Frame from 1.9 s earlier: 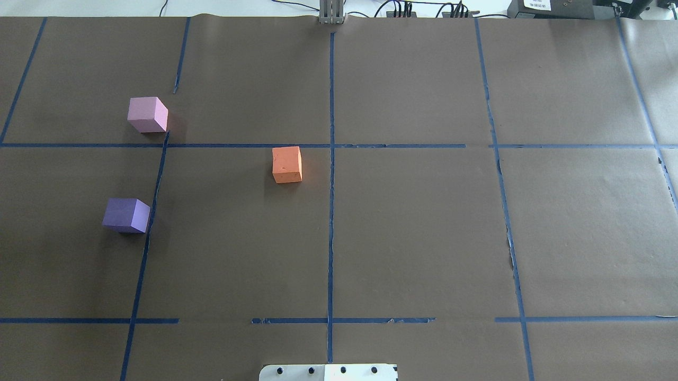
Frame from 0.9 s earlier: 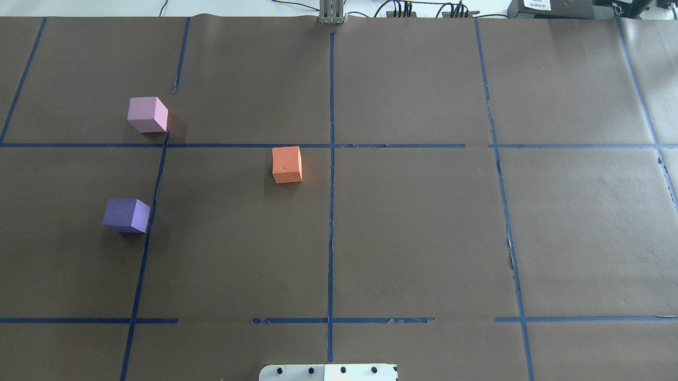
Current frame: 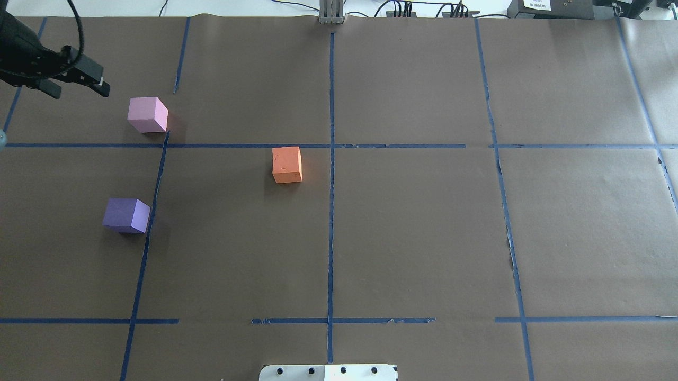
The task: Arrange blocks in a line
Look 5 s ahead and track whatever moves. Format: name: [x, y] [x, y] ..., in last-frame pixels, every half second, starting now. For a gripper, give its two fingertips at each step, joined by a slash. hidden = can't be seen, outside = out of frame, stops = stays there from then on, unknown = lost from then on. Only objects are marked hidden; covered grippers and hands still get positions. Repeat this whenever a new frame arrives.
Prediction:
orange block: [287, 164] [287, 164] [287, 164] [287, 164] [287, 164] [287, 164] [287, 164] [287, 162] [269, 154] [219, 152] [179, 146]
black robot gripper: [59, 95]/[108, 93] [152, 118]/[200, 119] [214, 137]/[261, 137] [247, 149]/[295, 148] [261, 160]/[304, 159] [263, 161]/[306, 160] [265, 164]/[306, 163] [268, 163]/[304, 163] [252, 154]/[284, 155] [200, 149]/[233, 154] [162, 144]/[194, 149]

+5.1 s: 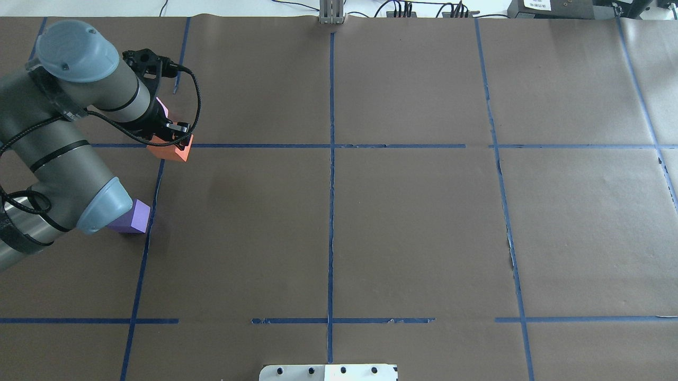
orange block: [169, 144] [154, 152] [140, 159] stops
black robot gripper: [153, 142]/[183, 147] [137, 150]/[167, 155] [122, 157]/[153, 162] [119, 157]/[153, 162] [115, 157]/[153, 162] [110, 153]/[151, 156] [89, 127]/[130, 132] [63, 99]/[104, 108] outside outside outside

